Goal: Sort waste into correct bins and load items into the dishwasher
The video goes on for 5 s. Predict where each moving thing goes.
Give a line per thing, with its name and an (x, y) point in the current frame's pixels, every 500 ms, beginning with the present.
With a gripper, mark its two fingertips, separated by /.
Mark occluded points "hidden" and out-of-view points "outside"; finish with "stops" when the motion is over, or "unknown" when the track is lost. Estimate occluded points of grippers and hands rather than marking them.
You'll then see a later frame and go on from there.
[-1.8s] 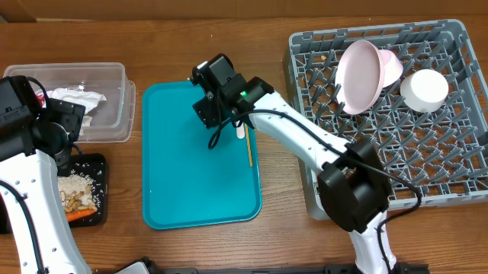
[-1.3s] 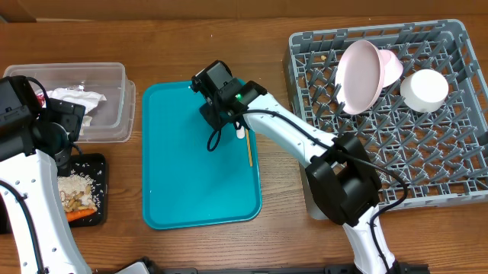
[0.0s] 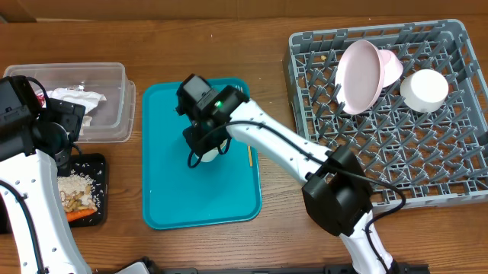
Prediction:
white cup: (207, 145) (208, 142) (208, 142) (208, 142) (208, 142) (208, 142) (208, 142) (208, 142) (208, 143) (207, 144) (207, 81)
robot's left gripper: (66, 158)/(75, 116) (66, 158)/(75, 116) (66, 158)/(75, 116) (66, 158)/(75, 116) (138, 126)/(167, 102) (205, 139)/(241, 139) (172, 141)/(211, 139) (173, 145)/(205, 139) (186, 152)/(201, 149) (193, 152)/(193, 151) (203, 81)/(203, 80)
robot's right gripper: (199, 147)/(200, 146) (183, 155)/(215, 139) (211, 101)/(250, 90) (351, 62)/(389, 80) (350, 66)/(386, 87) (363, 70)/(403, 92) (365, 67)/(405, 89) (365, 64)/(405, 86) (361, 61)/(400, 83) (358, 58)/(397, 80) (338, 42)/(368, 65)

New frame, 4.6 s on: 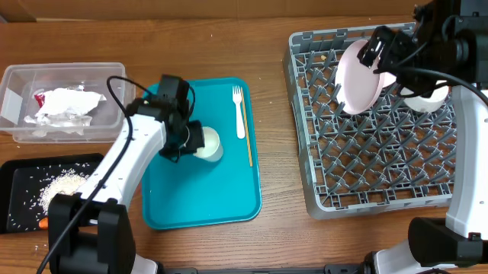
white cup: (207, 144) (207, 72) (216, 54) (232, 41) (246, 35) (252, 34) (251, 33) (252, 34) stops
robot's left gripper: (195, 146)/(195, 146) (197, 74)/(197, 74) (215, 55)/(215, 55) (225, 46)/(225, 46) (242, 43)/(241, 43) (249, 43)/(249, 43) (248, 41)/(248, 41) (249, 46)/(249, 46) stops
robot's right gripper: (359, 53)/(397, 75) (331, 35)/(359, 57) (288, 26)/(300, 41) (289, 26)/(286, 42) (275, 33)/(271, 48) (267, 33)/(264, 46) (265, 30)/(264, 40) (265, 27)/(264, 37) (264, 29)/(263, 40) (264, 30)/(263, 40) (261, 33)/(260, 43)

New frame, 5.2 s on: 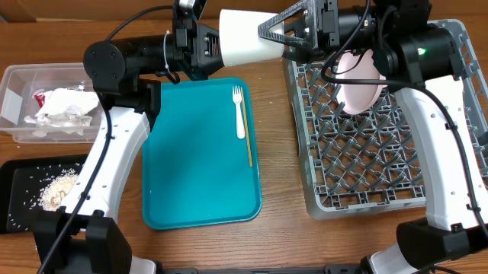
white cup: (251, 37) (249, 36) (247, 36) (298, 16) (409, 21) (461, 93) (453, 128) (446, 134) (446, 134) (451, 132) (451, 117)
robot's left gripper: (246, 46)/(246, 46) (244, 45)/(244, 45) (244, 52)/(242, 40) (242, 64)/(242, 46) (220, 105)/(232, 89) (192, 114)/(215, 98) (191, 116)/(214, 99) (189, 117)/(216, 98) stops
robot's right gripper: (260, 36)/(259, 46) (258, 36)/(258, 45) (256, 38)/(255, 46) (302, 7)/(301, 18) (420, 13)/(432, 33) (477, 87)/outside (459, 98)/(486, 131) (446, 104)/(471, 134) (461, 138)/(461, 138) (467, 126)/(467, 126) (455, 107)/(457, 111)

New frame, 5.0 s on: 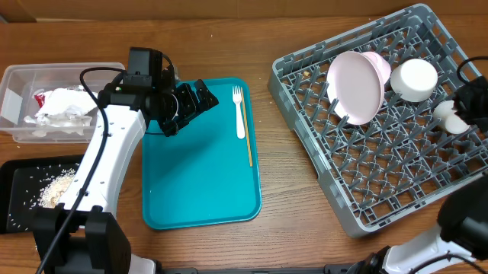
white cup: (451, 117) (451, 117) (451, 117) (451, 117) (451, 121) (457, 127) (460, 130) stops
robot's left gripper: (189, 121)/(216, 101) (189, 121)/(217, 101) (188, 123)/(217, 103) (188, 123)/(217, 103) (188, 123)/(217, 103) (188, 123)/(217, 103) (188, 123)/(217, 104) (188, 123)/(216, 103) (136, 128)/(166, 105) (127, 130)/(157, 106) (127, 130)/(157, 106)
robot's right gripper: (455, 107)/(457, 111) (341, 107)/(374, 120) (294, 122)/(325, 119) (292, 127)/(306, 125) (294, 106)/(300, 106) (304, 90)/(309, 91) (306, 83)/(312, 85) (288, 61)/(316, 72) (225, 104)/(251, 104) (223, 120)/(242, 119) (229, 121)/(240, 120)

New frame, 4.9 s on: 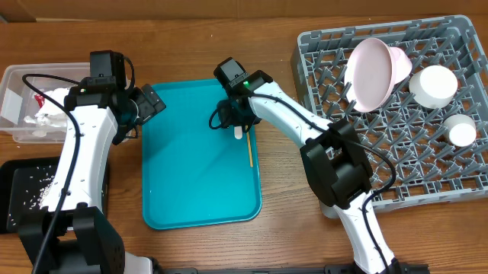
white plastic fork: (237, 113) (233, 114) (231, 113) (232, 112) (234, 112) (234, 112) hidden hidden (317, 85) stops
robot's right gripper: (225, 122)/(243, 120) (228, 124)/(240, 122) (235, 121)/(235, 121) (218, 105)/(235, 103) (226, 108)/(241, 105) (236, 111)/(237, 111) (310, 61)/(312, 61) (310, 68)/(326, 68) (266, 75)/(285, 75) (231, 112)/(248, 110) (231, 115)/(248, 113)

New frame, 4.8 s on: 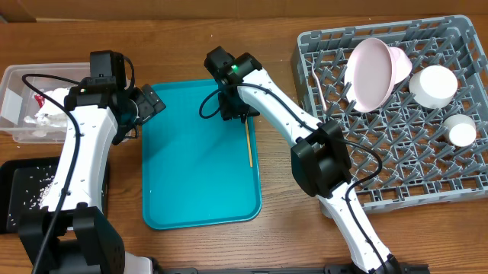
wooden chopstick: (246, 127) (242, 129) (247, 117) (286, 85) (326, 67) hidden hidden hidden hidden hidden hidden
robot's right gripper: (232, 115)/(249, 113) (231, 120)/(248, 118) (238, 124)/(238, 123) (328, 42)/(328, 42) (314, 69)/(321, 69) (316, 70)/(353, 73) (354, 107)/(401, 121) (346, 122)/(391, 131) (345, 129)/(387, 124) (342, 153)/(382, 144) (354, 151)/(394, 147)

